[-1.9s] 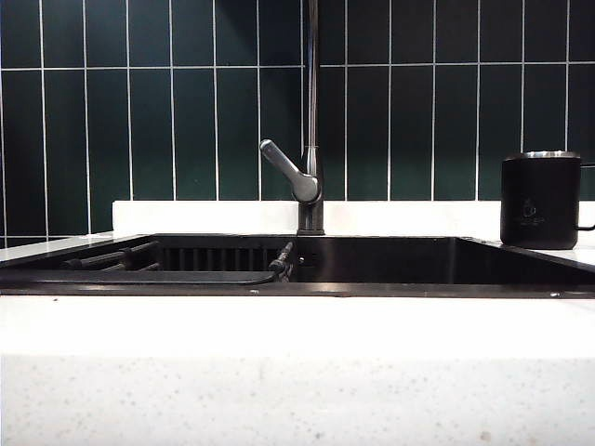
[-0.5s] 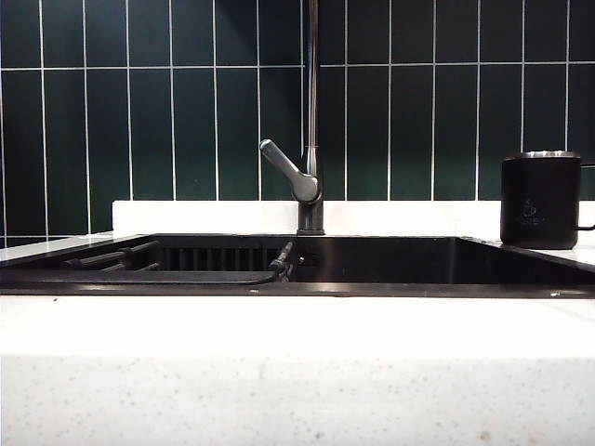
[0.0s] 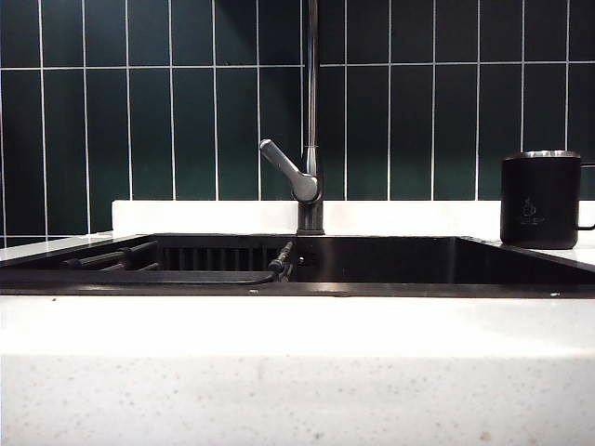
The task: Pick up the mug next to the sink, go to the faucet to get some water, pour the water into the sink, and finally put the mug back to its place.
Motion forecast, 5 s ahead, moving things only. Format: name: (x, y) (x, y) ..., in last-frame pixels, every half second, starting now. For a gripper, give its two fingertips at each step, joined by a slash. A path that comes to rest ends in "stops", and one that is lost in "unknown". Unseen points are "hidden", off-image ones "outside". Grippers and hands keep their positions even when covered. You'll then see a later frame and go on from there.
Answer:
black mug with steel rim: (542, 200) (542, 200) (542, 200) (542, 200) (542, 200) (537, 199) (530, 199) stops
robot's left gripper: outside outside (53, 28)/(56, 27) (90, 76)/(101, 72) (148, 138)/(158, 136) (158, 132)/(168, 131) (158, 133)/(168, 132) (158, 134)/(167, 133) (157, 139)/(167, 138) stops
robot's right gripper: outside outside outside outside (593, 166)/outside (576, 195)/outside (572, 193)/(591, 192) (593, 198)/outside (582, 196)/outside (570, 194)/outside (570, 205)/outside

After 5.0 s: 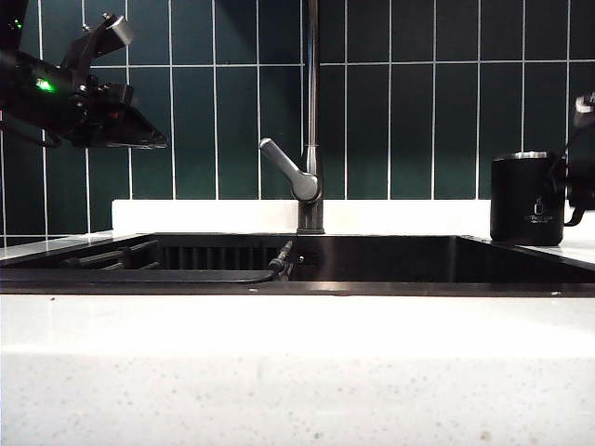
black mug with steel rim: (530, 199) (530, 199) (526, 198) (523, 194) (474, 150) (383, 109) (346, 85) (331, 73) (326, 68) (320, 61) (315, 69)
robot's left gripper: (157, 142)/(167, 141) (157, 147)/(167, 147) (157, 150)/(167, 149) (164, 141)/(173, 140) (181, 124)/(188, 122) (214, 127)/(219, 125) (247, 143)/(255, 141) (268, 152)/(273, 150) (279, 140)/(283, 139) stops
robot's right gripper: (571, 203)/outside (568, 190)/(593, 187) (577, 186)/(584, 185) (571, 176)/(574, 176) (532, 124)/(535, 124) (414, 103)/(416, 104) (374, 73)/(376, 74) (366, 73)/(367, 74) (362, 71)/(364, 72) (354, 55)/(356, 56) (346, 76)/(347, 77)

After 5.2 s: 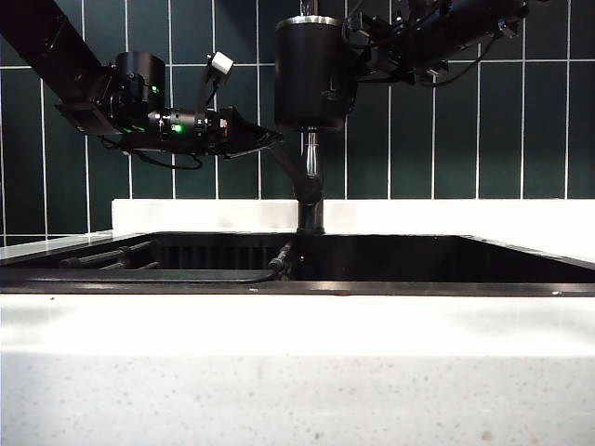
black mug with steel rim: (312, 73) (313, 81) (314, 89) (314, 93) (318, 99) (343, 117) (396, 145) (443, 176) (448, 171) (444, 140) (447, 120)
robot's left gripper: (282, 139)/(286, 136) (288, 140)/(290, 137) (284, 145)/(289, 142) (283, 145)/(289, 144) (272, 141)/(283, 141) (253, 131)/(263, 127) (211, 115)/(224, 109) (169, 152)/(185, 144) (178, 141)/(195, 130) (181, 135)/(198, 123) (181, 132)/(198, 120)
robot's right gripper: (346, 75)/(347, 76) (346, 81)/(348, 82) (346, 88)/(348, 88) (346, 89)/(348, 90) (346, 90)/(348, 90) (372, 93)/(374, 93) (410, 119)/(412, 119) (456, 136)/(457, 135) (431, 146)/(431, 144) (410, 85)/(409, 83) (410, 73)/(409, 70)

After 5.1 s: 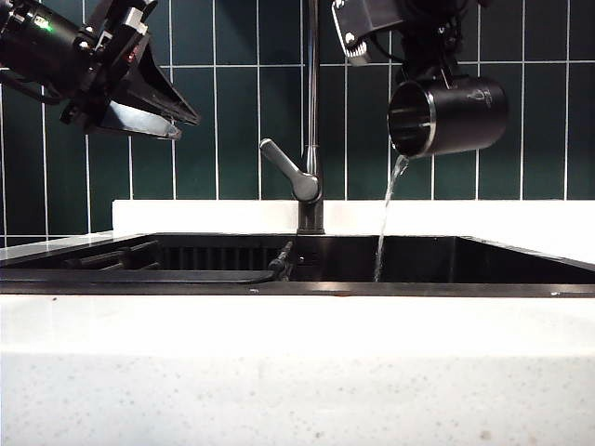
black mug with steel rim: (448, 116) (441, 121) (466, 124) (509, 120) (520, 156) (520, 180) (526, 189) (539, 197) (547, 199) stops
robot's left gripper: (181, 132)/(198, 119) (181, 132)/(198, 119) (179, 130)/(196, 116) (176, 118)/(193, 105) (176, 118)/(193, 105) (176, 120)/(192, 107) (176, 120)/(192, 108) (175, 122)/(192, 110) (174, 128)/(190, 115) (120, 53)/(136, 40) outside
robot's right gripper: (408, 77)/(407, 74) (402, 87)/(401, 85) (454, 74)/(455, 72) (546, 96)/(549, 95) (560, 129)/(563, 129) (565, 162)/(568, 161) (576, 164)/(578, 164) (582, 163)/outside outside outside outside

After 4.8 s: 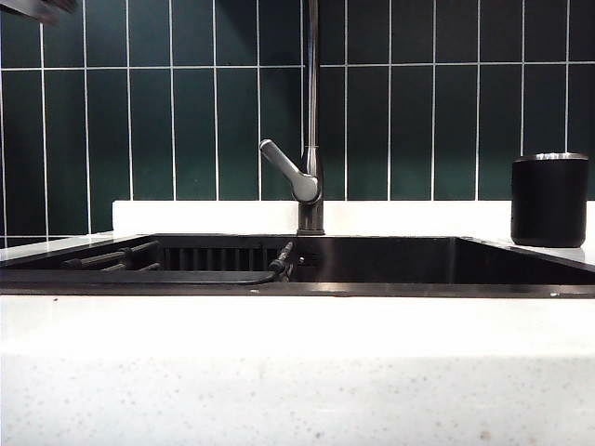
robot's left gripper: (51, 11)/outside outside outside outside outside outside outside outside outside outside outside

